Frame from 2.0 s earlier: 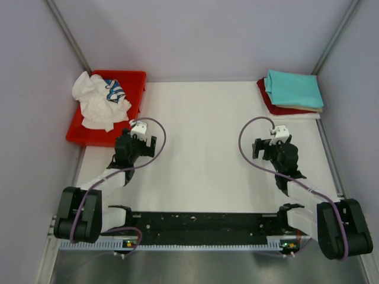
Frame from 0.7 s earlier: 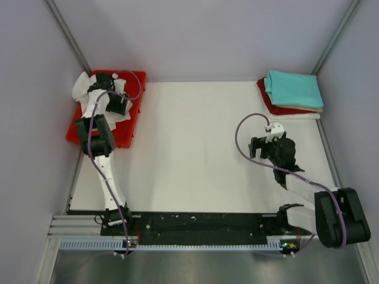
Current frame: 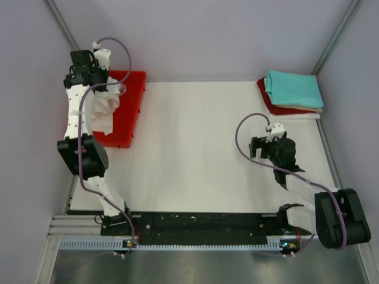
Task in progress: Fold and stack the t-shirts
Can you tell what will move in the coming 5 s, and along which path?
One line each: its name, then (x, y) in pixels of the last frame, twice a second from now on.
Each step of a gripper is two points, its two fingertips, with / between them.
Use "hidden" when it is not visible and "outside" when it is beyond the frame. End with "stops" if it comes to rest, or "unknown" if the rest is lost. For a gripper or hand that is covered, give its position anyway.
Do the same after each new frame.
white t-shirt with daisy print: (103, 105) (134, 114) (151, 127) (164, 141) (175, 153) (177, 150) (192, 139) (204, 141) (210, 142) (210, 142) (208, 138)
robot's left gripper: (106, 86)/(106, 86) (131, 72)/(131, 72) (194, 120)/(196, 126) (168, 120)/(178, 133) (118, 127)/(132, 138) (124, 132)/(135, 146) (151, 148)/(156, 164) (153, 159)/(156, 175) (150, 162)/(152, 176) (145, 154)/(149, 166) (142, 151)/(142, 151)
robot's right gripper: (250, 144)/(269, 140) (252, 143)/(271, 140) (250, 131)/(269, 128) (225, 145)/(239, 137) (192, 203)/(191, 185) (209, 170)/(209, 170) (248, 137)/(248, 136) (264, 132)/(264, 132) stops

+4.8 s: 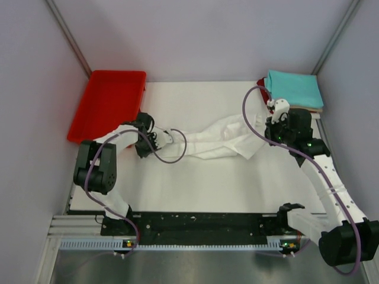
white t-shirt with daisy print: (210, 142) (204, 129) (228, 145) (193, 136) (209, 96) (210, 118) (203, 166) (203, 167) (203, 165) stops
robot's left gripper: (146, 156)/(146, 156) (126, 116)/(126, 116) (96, 105)/(96, 105) (113, 74)/(113, 74) (111, 47)/(111, 47) (128, 137)/(128, 137) (127, 190)/(127, 190) (131, 181)/(131, 181) (133, 178)/(133, 178) (128, 159)/(131, 163) (138, 190)/(138, 190)
robot's right gripper: (265, 133)/(266, 133) (282, 107)/(282, 107) (312, 112)/(313, 112) (277, 61)/(277, 61) (313, 40)/(313, 40) (275, 160)/(276, 160) (276, 183)/(276, 183) (268, 171)/(268, 171) (263, 160)/(263, 160) (268, 136)/(276, 132) (256, 181)/(256, 181)

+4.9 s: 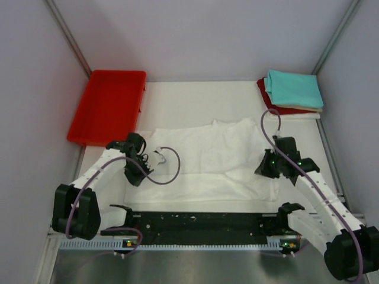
robot's left gripper: (138, 185)/(139, 185) (136, 194)/(136, 194) (136, 191)/(138, 194) (177, 164)/(177, 168) (181, 181)/(181, 183) (180, 179)/(181, 181) (178, 174)/(179, 176) (177, 173)/(177, 176) (174, 169)/(174, 172) (154, 156)/(155, 159) (139, 174)/(142, 181)
robot's right gripper: (256, 171)/(256, 171) (270, 182)/(270, 182) (293, 162)/(293, 163) (265, 165)/(265, 165) (260, 174)/(260, 174) (245, 152)/(245, 152) (242, 132)/(242, 132) (248, 175)/(248, 175) (226, 143)/(227, 143) (237, 133)/(237, 133) (255, 152)/(274, 162)

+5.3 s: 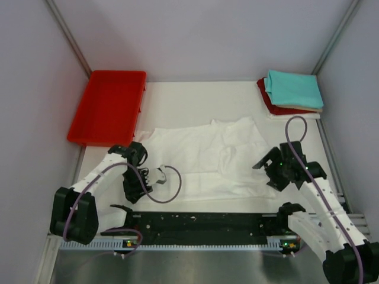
white t-shirt with daisy print: (203, 163) (203, 163) (207, 163) (217, 165) (220, 168) (220, 168) (220, 168) (220, 169) (220, 174) (220, 180) (220, 180)
robot's left gripper: (134, 195)/(135, 203) (139, 197)/(138, 205) (141, 199)/(141, 199) (151, 203)/(151, 203) (153, 157)/(154, 176) (151, 129)/(154, 135) (145, 132)/(149, 140) (148, 140)/(148, 140) (144, 140)/(144, 140) (141, 172)/(141, 172) (142, 170)/(142, 170)
robot's right gripper: (255, 167)/(268, 182) (266, 192)/(272, 202) (278, 195)/(278, 195) (293, 194)/(293, 194) (305, 152)/(314, 168) (270, 98)/(285, 101) (252, 117)/(264, 117) (258, 124)/(258, 124) (262, 133)/(262, 133) (252, 172)/(257, 173) (259, 149)/(267, 152)

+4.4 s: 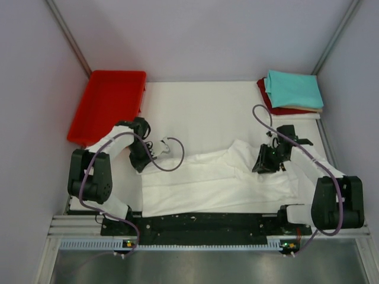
white t-shirt with daisy print: (220, 180) (220, 180) (220, 180) (221, 177) (220, 161) (221, 165) (221, 175) (220, 179) stops
robot's left gripper: (141, 172)/(141, 172) (142, 171)/(142, 171) (142, 169)/(142, 169) (144, 157)/(144, 157) (146, 132)/(146, 132) (145, 149)/(145, 149) (145, 169)/(145, 169) (144, 171)/(144, 171) stops
robot's right gripper: (253, 171)/(257, 172) (258, 151)/(266, 153) (262, 147)/(267, 149) (265, 133)/(265, 133) (264, 91)/(264, 91) (268, 128)/(268, 128) (273, 150)/(273, 150) (278, 178)/(278, 178) (263, 165)/(270, 160) (255, 165)/(266, 172) (255, 163)/(256, 164)

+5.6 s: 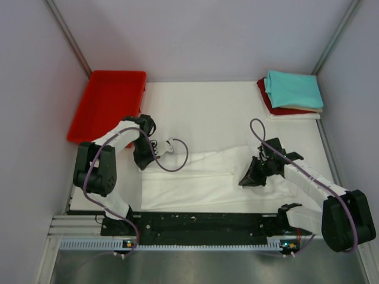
white t-shirt with daisy print: (219, 178) (219, 178) (219, 178) (219, 178) (219, 178) (219, 178) (219, 176) (211, 169) (205, 164) stops
robot's left gripper: (143, 170)/(143, 170) (143, 170)/(143, 170) (143, 169)/(143, 169) (143, 169)/(143, 169) (143, 167)/(143, 168) (145, 156)/(146, 166) (148, 155)/(150, 161) (139, 163)/(139, 163) (134, 161)/(138, 165) (189, 142)/(190, 151) (227, 163)/(224, 174)
robot's right gripper: (240, 184)/(240, 184) (230, 191)/(235, 194) (253, 170)/(253, 170) (252, 196)/(252, 196) (269, 160)/(278, 169) (276, 144)/(285, 149) (274, 142)/(275, 142) (262, 122)/(262, 122) (251, 111)/(259, 112) (256, 142)/(264, 145) (254, 151)/(259, 155)

